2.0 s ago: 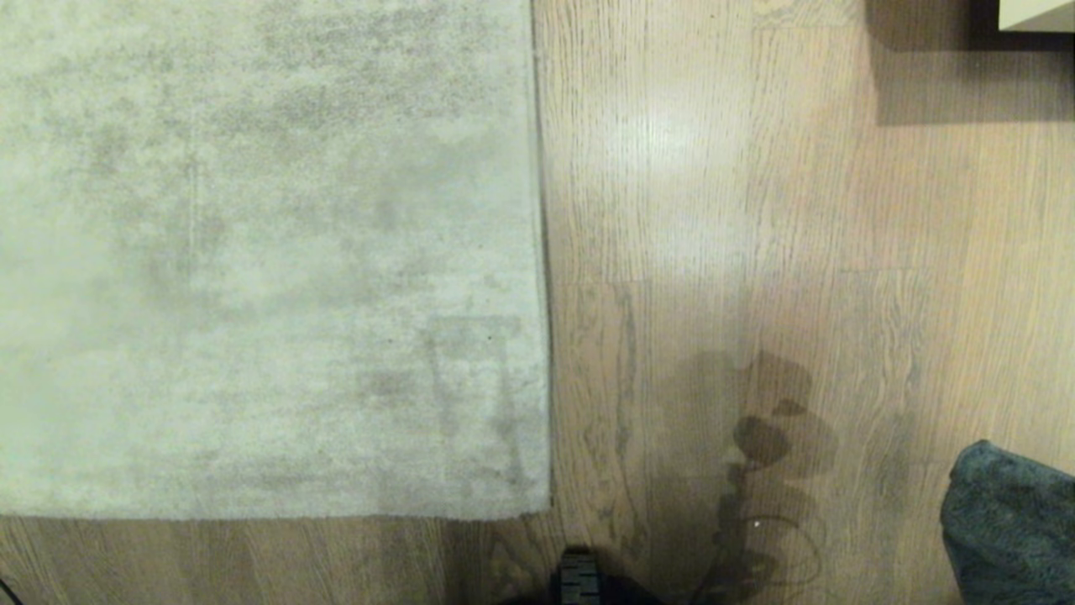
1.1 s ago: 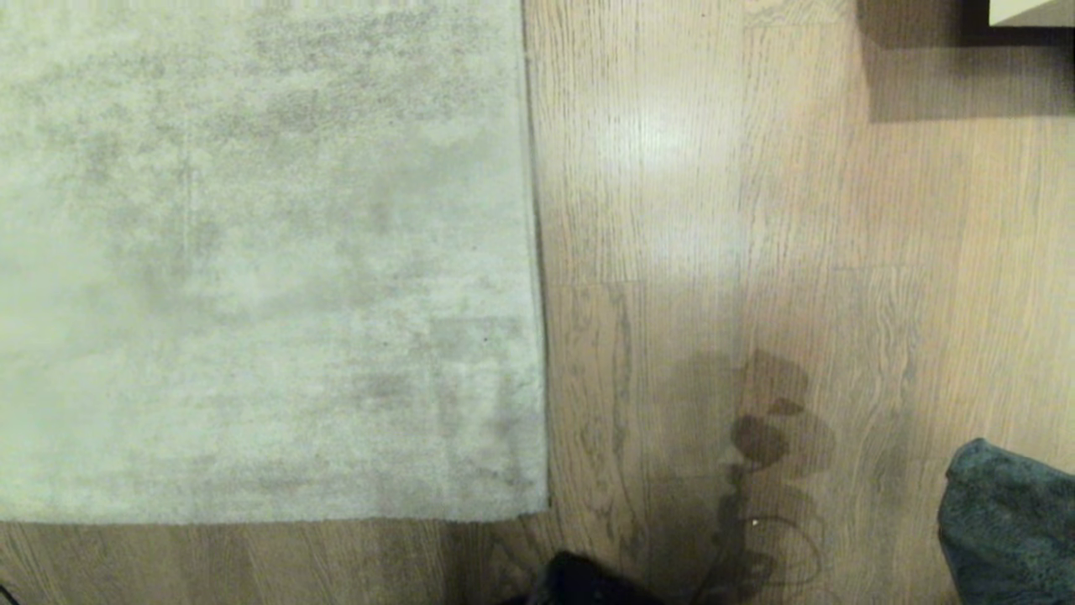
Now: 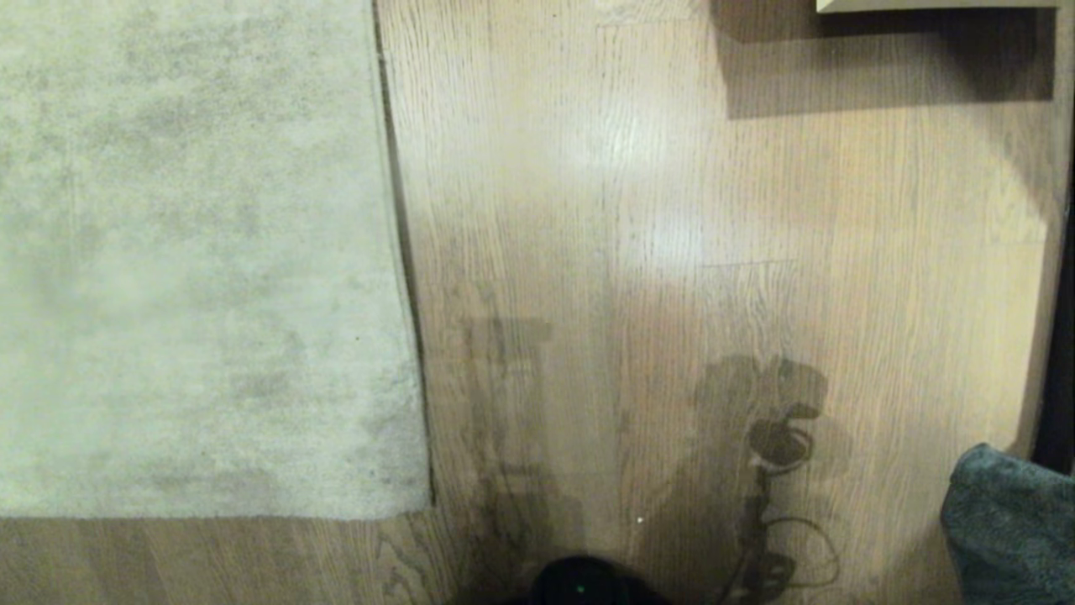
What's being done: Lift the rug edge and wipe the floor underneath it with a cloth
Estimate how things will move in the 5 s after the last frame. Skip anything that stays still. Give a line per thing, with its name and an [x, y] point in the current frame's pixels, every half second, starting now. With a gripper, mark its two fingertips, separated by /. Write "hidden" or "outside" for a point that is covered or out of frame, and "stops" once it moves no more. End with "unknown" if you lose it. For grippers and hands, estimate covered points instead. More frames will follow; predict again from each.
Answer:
dark gray cloth: [1018, 539] [1018, 538] [1017, 539] [1016, 541] [1016, 541] [1020, 533] [1022, 503] [992, 454] [945, 391] [887, 328] [872, 300]
robot's right gripper: outside outside outside outside outside outside outside outside [998, 395]/[1002, 395] [923, 337]/[927, 337] [914, 285]/[917, 285]

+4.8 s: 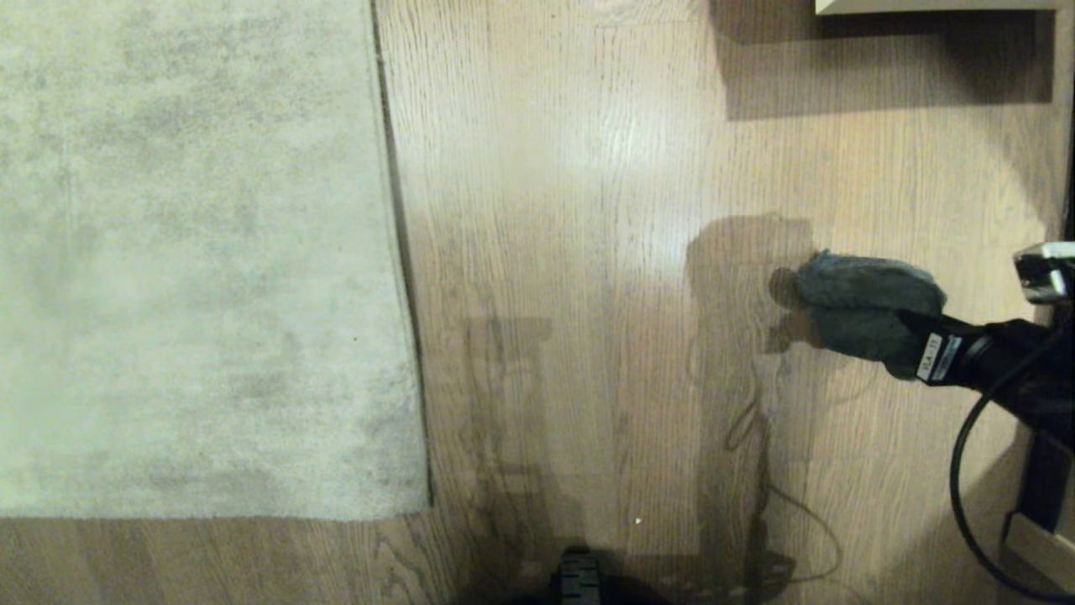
dark gray cloth: [873, 311] [869, 283] [866, 261] stops
robot's right gripper: [913, 312]/[917, 312] [909, 265]/[912, 266] [913, 254]/[916, 255] [895, 255]/[930, 257] [882, 256]/[946, 257] [886, 255]/[965, 253] [893, 261]/[979, 256] [896, 301]/[983, 289] [908, 329]/[949, 320] [934, 372]/[936, 372] [940, 409]/[942, 409]

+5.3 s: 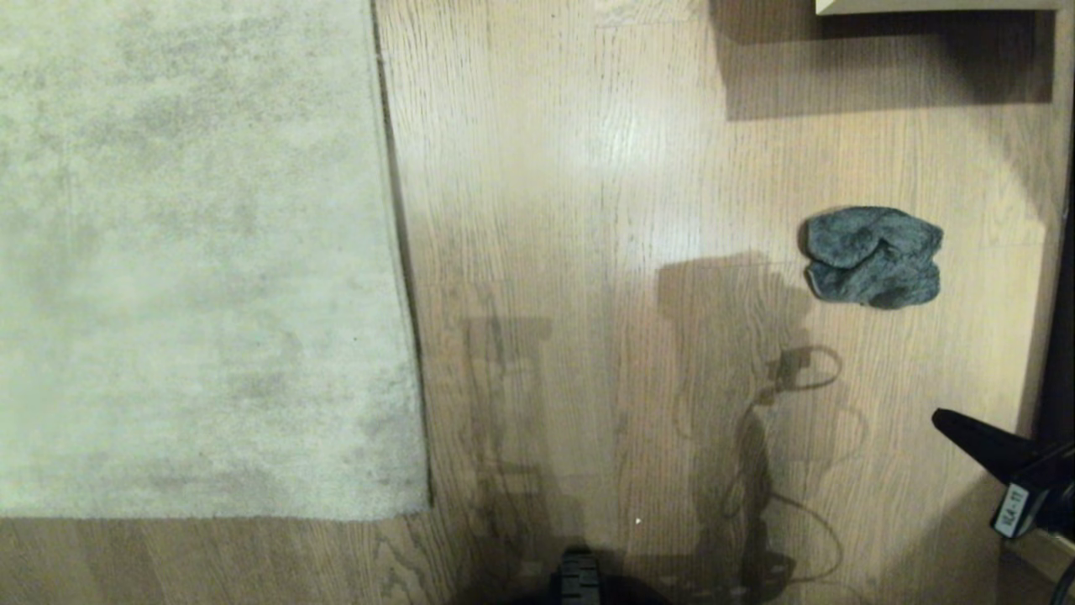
robot's right gripper: [947, 416]/[948, 415] [959, 465]/[961, 465] [990, 521]/[992, 521] [1035, 599]/[1036, 598] outside outside outside outside outside outside outside

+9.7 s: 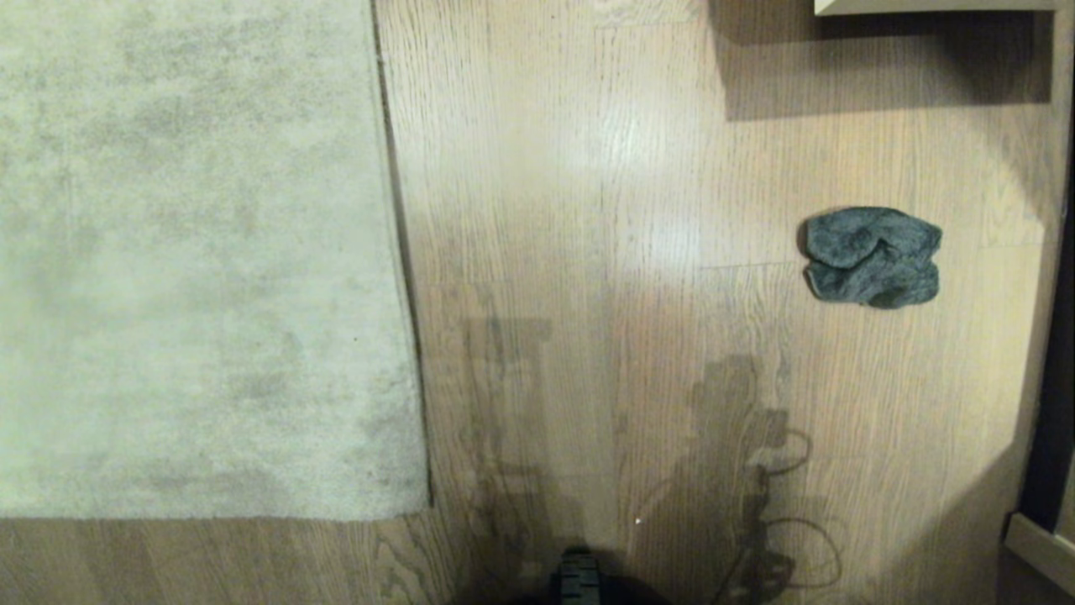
dark gray cloth: [872, 257] [872, 257] [872, 257] [871, 257] [866, 260] [851, 270] [823, 293] [800, 315] [781, 338] [768, 360] [758, 383]

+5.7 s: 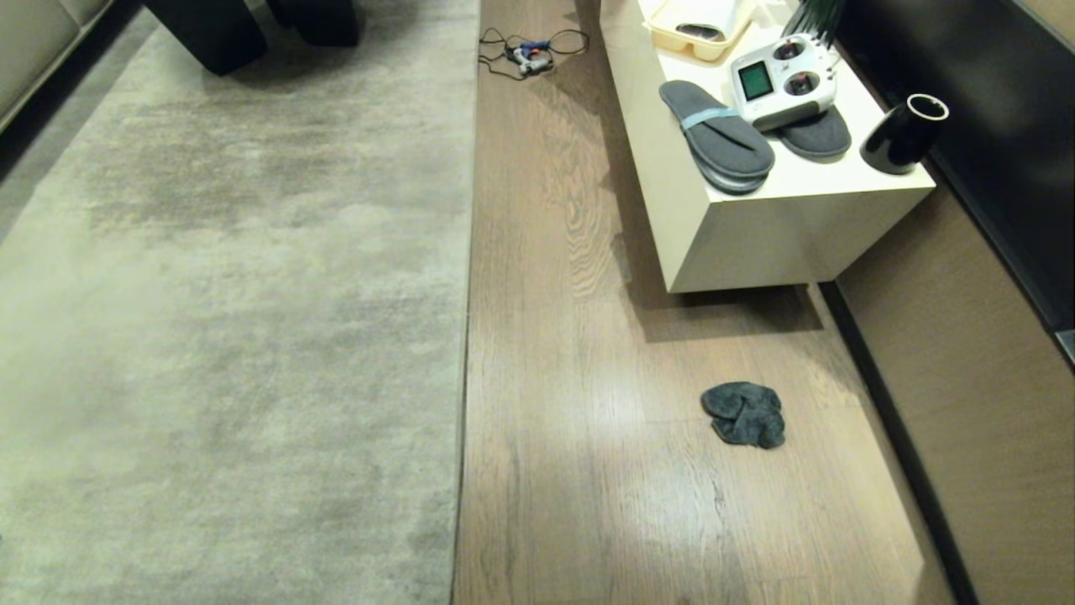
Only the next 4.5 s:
dark gray cloth: [744, 413] [738, 437] [734, 461] [730, 488] [729, 508] stops

